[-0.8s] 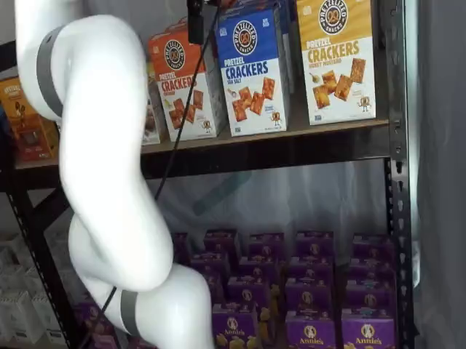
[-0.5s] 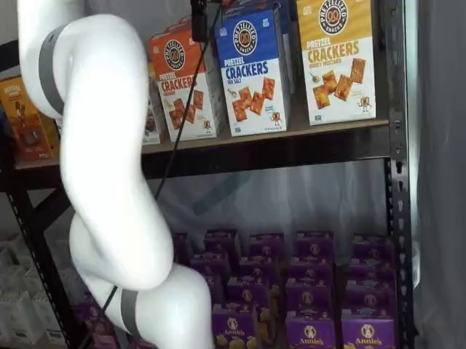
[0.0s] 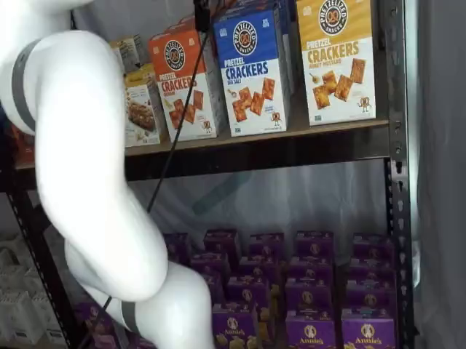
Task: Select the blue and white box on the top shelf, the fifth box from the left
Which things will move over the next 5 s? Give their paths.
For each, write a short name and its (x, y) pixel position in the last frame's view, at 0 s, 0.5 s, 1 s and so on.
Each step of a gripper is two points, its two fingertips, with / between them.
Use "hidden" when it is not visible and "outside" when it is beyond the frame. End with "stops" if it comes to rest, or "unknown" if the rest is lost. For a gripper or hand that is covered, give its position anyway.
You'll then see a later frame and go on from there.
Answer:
blue and white pretzel cracker box: (253, 71) (253, 71) (253, 71) (253, 71) (253, 71) (252, 71) (251, 72) (251, 72) (250, 72) (250, 73) (240, 70)
black robot gripper: (202, 31)/(206, 30) (216, 28)/(220, 27) (229, 29)/(232, 28) (235, 37)/(239, 35) (239, 43)/(244, 40) (240, 47)/(245, 43) (240, 49)/(244, 45) (239, 49)/(243, 45) (239, 48)/(243, 45) (238, 48)/(242, 45) (229, 43)/(234, 41)

